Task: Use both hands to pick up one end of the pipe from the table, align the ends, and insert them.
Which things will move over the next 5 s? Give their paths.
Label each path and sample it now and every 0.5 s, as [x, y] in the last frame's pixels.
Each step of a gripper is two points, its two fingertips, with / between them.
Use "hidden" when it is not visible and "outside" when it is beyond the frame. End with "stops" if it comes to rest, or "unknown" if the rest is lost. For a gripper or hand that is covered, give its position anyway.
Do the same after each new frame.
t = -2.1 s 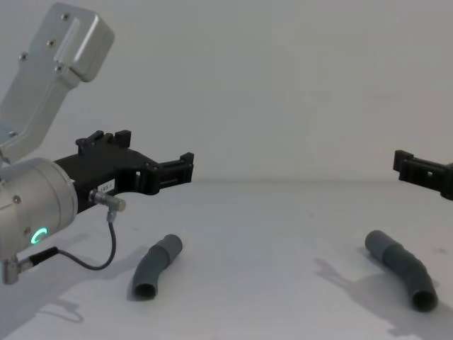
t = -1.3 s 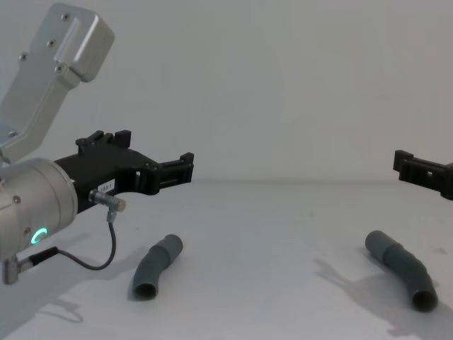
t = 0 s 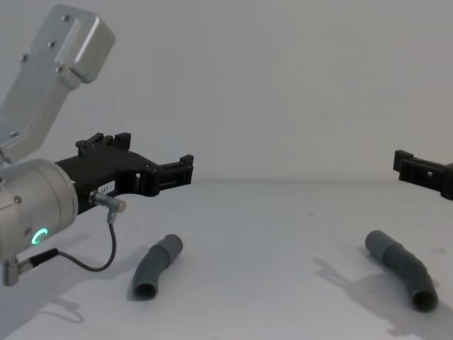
robot's left gripper: [132, 137]/[191, 160] [131, 166]/[192, 181] [130, 209]/[193, 217] [124, 253]/[189, 257] [117, 267]/[182, 271] [124, 243]/[186, 257] [133, 231]/[193, 250] [124, 237]/[185, 255] [121, 232]/[182, 249] [124, 232]/[185, 245] [123, 241]/[184, 252]

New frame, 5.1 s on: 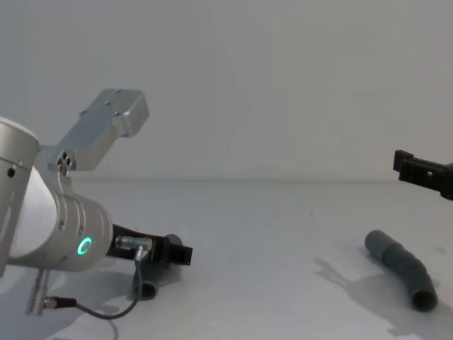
robot's left gripper: [122, 245]/[183, 255] [122, 250]/[184, 260] [138, 246]/[178, 254] [149, 246]/[169, 250] stops
robot's right gripper: [394, 156]/outside [394, 156]/outside [394, 156]/outside [394, 156]/outside [394, 156]/outside [394, 155]/outside [383, 166]/[447, 152] [376, 194]/[441, 178] [374, 220]/[440, 205] [365, 230]/[430, 213] [362, 243]/[425, 225]

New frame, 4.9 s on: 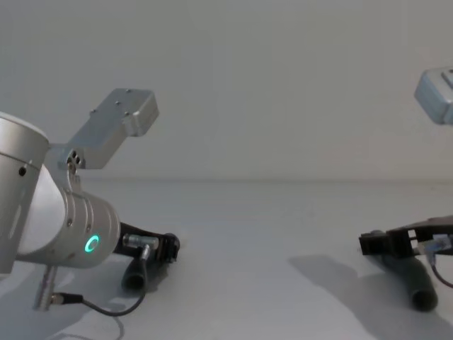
gray hose with white connector: [151, 261] [151, 261] [151, 261] [151, 261] [151, 261] [152, 259] [168, 228] [184, 198] [206, 182] [226, 175] [234, 171]
gray hose with open socket: [404, 267] [404, 267] [404, 267] [406, 267] [405, 266] [404, 266] [404, 266] [404, 266] [402, 253] [403, 233] [409, 234]
robot's left gripper: [149, 246]/[169, 250] [149, 246]/[169, 250] [149, 246]/[169, 250] [149, 246]/[169, 250] [149, 246]/[169, 250] [151, 243]/[171, 248] [166, 218]/[184, 225] [187, 186]/[202, 196] [213, 168]/[225, 181] [235, 162]/[245, 176] [246, 158]/[254, 173]
robot's right gripper: [362, 240]/[426, 222] [358, 247]/[420, 230] [357, 251]/[419, 236] [367, 252]/[408, 243] [378, 250]/[397, 245] [378, 250]/[397, 246] [378, 250]/[397, 246] [378, 250]/[397, 246] [373, 235]/[391, 231] [368, 209]/[385, 205] [368, 203]/[383, 196]

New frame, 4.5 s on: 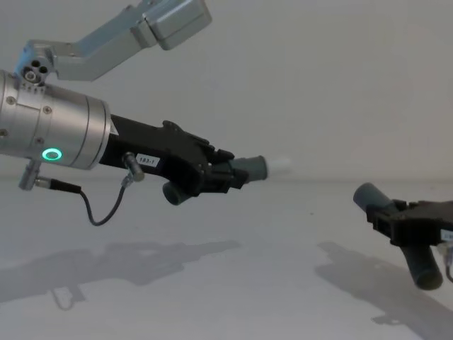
gray hose with white connector: [226, 175] [234, 171] [240, 168] [246, 169] [253, 170] [253, 178] [247, 182] [243, 177] [248, 165] [253, 155] [255, 148]
gray hose with open socket: [403, 233] [409, 234] [416, 235] [431, 238] [433, 195] [429, 151] [426, 147] [424, 164] [423, 167] [423, 170] [427, 180]
robot's left gripper: [235, 162]/[245, 176] [246, 158]/[254, 173] [251, 153]/[258, 169] [258, 158]/[263, 174] [266, 158]/[271, 174] [267, 166]/[273, 182] [258, 169]/[263, 185] [255, 166]/[258, 181] [260, 154]/[263, 169] [268, 142]/[271, 158] [268, 136]/[271, 152]
robot's right gripper: [368, 209]/[385, 205] [368, 203]/[383, 196] [380, 215]/[390, 203] [400, 224]/[408, 208] [400, 173]/[409, 160] [395, 110]/[406, 101] [389, 132]/[400, 119] [387, 157]/[396, 140] [386, 161]/[396, 140] [382, 162]/[392, 140] [389, 178]/[398, 156]

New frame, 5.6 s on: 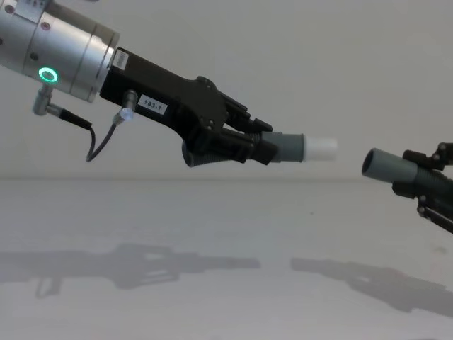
gray hose with white connector: [259, 148] [265, 150] [271, 151] [276, 151] [280, 151] [284, 152] [285, 154] [285, 153] [286, 148] [286, 146] [278, 145]
gray hose with open socket: [430, 183] [429, 181] [428, 179] [426, 178] [423, 178] [422, 177] [424, 172] [427, 169] [428, 174] [431, 182] [433, 184]
robot's left gripper: [272, 136]/[276, 153] [282, 138]/[286, 154] [286, 140]/[289, 156] [288, 140]/[291, 156] [291, 140]/[294, 156] [296, 140]/[299, 156] [297, 144]/[299, 160] [294, 141]/[296, 157] [298, 135]/[300, 151] [299, 135]/[300, 152] [290, 135]/[289, 151]
robot's right gripper: [392, 183]/[400, 160] [391, 177]/[399, 153] [391, 178]/[399, 154] [389, 181]/[397, 157] [386, 179]/[394, 155] [385, 177]/[393, 153] [387, 173]/[395, 149] [388, 172]/[396, 147] [390, 179]/[398, 154] [393, 186]/[400, 162] [395, 190]/[402, 165]

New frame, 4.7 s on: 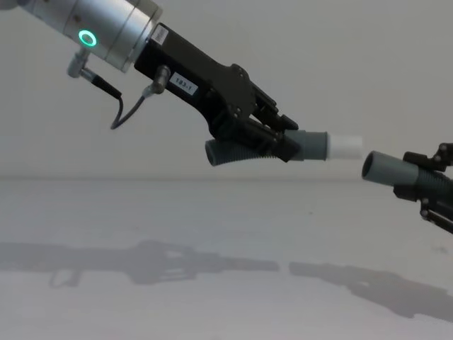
gray hose with white connector: [284, 146] [274, 144] [273, 144] [280, 144] [285, 145] stops
gray hose with open socket: [432, 183] [433, 185] [432, 183] [430, 178] [429, 173] [430, 169] [430, 171] [427, 174] [424, 171] [420, 169] [419, 169]
robot's left gripper: [295, 135]/[296, 151] [287, 134]/[287, 150] [286, 134]/[285, 150] [294, 135]/[292, 151] [298, 135]/[297, 151] stops
robot's right gripper: [394, 188]/[401, 164] [395, 190]/[402, 166] [395, 188]/[401, 164] [393, 183]/[399, 159] [391, 178]/[397, 154] [393, 175]/[400, 151] [393, 178]/[400, 154] [390, 181]/[396, 156] [386, 178]/[392, 154] [383, 175]/[389, 151] [382, 175]/[388, 151]

